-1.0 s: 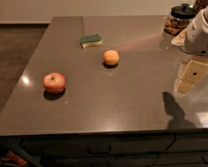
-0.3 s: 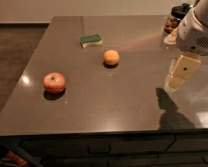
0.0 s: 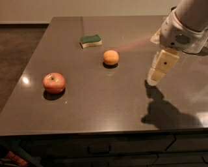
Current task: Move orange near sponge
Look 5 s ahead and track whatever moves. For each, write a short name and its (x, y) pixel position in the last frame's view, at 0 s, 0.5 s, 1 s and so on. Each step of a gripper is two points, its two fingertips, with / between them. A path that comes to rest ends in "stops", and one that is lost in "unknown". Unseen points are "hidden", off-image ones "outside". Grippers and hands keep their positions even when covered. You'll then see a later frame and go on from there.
orange: (111, 58) (111, 58) (111, 58) (111, 58) (111, 58) (110, 58) (109, 54) (108, 48) (106, 44) (103, 43) (100, 44)
robot gripper with beige fingers: (150, 84)/(151, 40) (134, 77)/(139, 39) (117, 72)/(128, 40) (108, 71)/(120, 43) (103, 70)/(115, 45) (103, 66)/(111, 51) (103, 59)/(110, 48) (103, 53)/(109, 43) (100, 48)/(106, 38) (97, 47)/(103, 38) (94, 47)/(100, 38)

